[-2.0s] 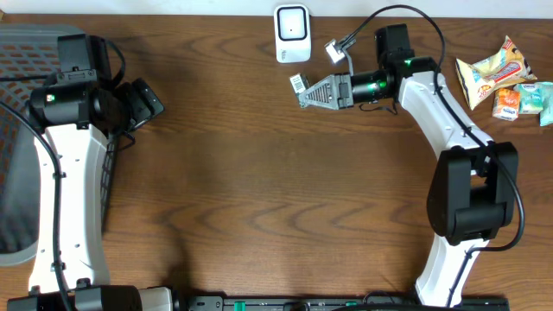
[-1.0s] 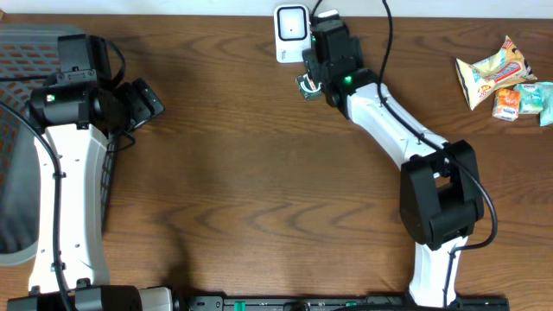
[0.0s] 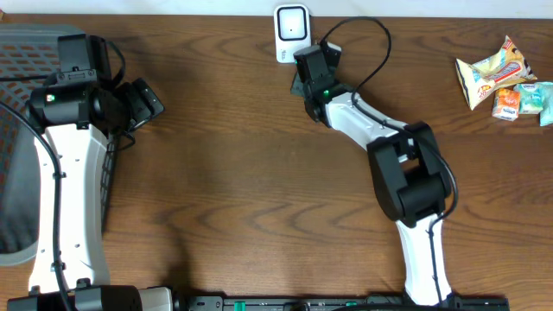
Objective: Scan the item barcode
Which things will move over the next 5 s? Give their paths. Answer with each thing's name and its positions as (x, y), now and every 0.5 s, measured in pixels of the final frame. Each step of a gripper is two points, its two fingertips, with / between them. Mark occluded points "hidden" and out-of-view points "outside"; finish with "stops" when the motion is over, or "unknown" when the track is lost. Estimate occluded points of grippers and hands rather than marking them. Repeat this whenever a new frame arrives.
small dark green box with round white label: hidden hidden (318, 97) hidden hidden (352, 111) (352, 111) (352, 111) (351, 111) (342, 107) (322, 72)
robot's right gripper: (307, 76)/(313, 78) (325, 100)/(325, 100) (332, 88)/(333, 88) (301, 67)/(301, 67) (313, 94)/(313, 94) (319, 98)/(355, 105) (337, 102)/(374, 91) (336, 117)/(368, 105) (339, 115)/(363, 106) (335, 112)/(355, 106) (316, 72)/(336, 67)

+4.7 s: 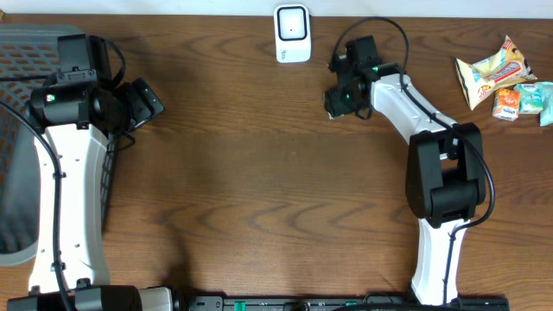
small dark green box with round white label: (338, 105) (311, 50) (307, 81) (307, 81) (307, 81) (308, 81) (304, 73) (289, 51) (283, 32) (287, 35) (293, 32)
robot's right gripper: (328, 105)/(346, 100) (302, 37)/(325, 31) (282, 26)/(309, 18) (284, 65)/(319, 56) (296, 82)/(330, 74) (300, 85)/(325, 79) (302, 88)/(322, 84) (286, 54)/(305, 57) (284, 14)/(292, 29) (281, 30)/(279, 51) (295, 18)/(289, 39)

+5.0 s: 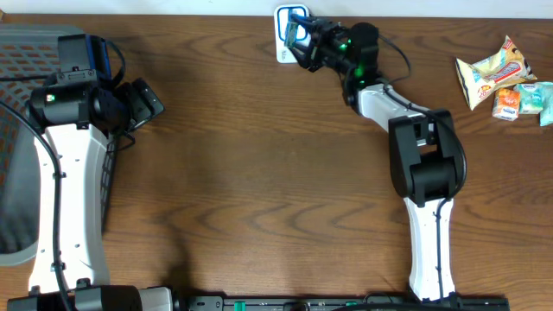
small dark green box with round white label: (291, 33) (338, 25) (412, 24) (423, 42) stops
robot's right gripper: (294, 19)/(288, 39) (337, 8)/(329, 28) (423, 7)/(409, 30) (446, 0)/(433, 39) (418, 39)/(447, 69) (381, 103)/(415, 116) (357, 144)/(406, 145) (392, 182)/(392, 182) (379, 183)/(404, 181) (368, 184)/(418, 181) (366, 177)/(414, 175)

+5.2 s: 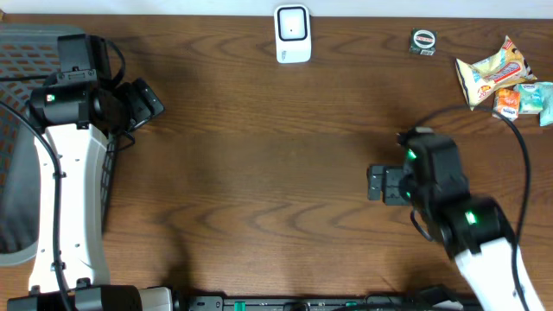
robot's left gripper: (110, 130)/(152, 105) (110, 130)/(152, 105) (110, 130)/(152, 105) (110, 130)/(152, 105) (110, 130)/(152, 105) (110, 130)/(152, 105) (110, 130)/(152, 105) (117, 146)/(158, 123) (128, 171)/(171, 157) (123, 203)/(168, 191) (119, 186)/(166, 176)
robot's right gripper: (370, 171)/(416, 170) (397, 181)/(443, 183) (391, 175)/(438, 169) (392, 177)/(439, 170) (394, 178)/(442, 174) stops

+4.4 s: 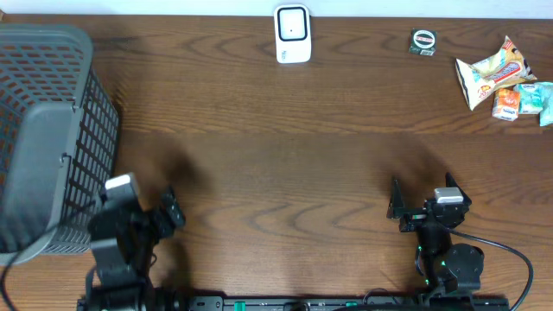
robot's left gripper: (125, 200)/(170, 189) (117, 192)/(164, 181) (124, 172)/(171, 168) (139, 175)/(186, 177) stops

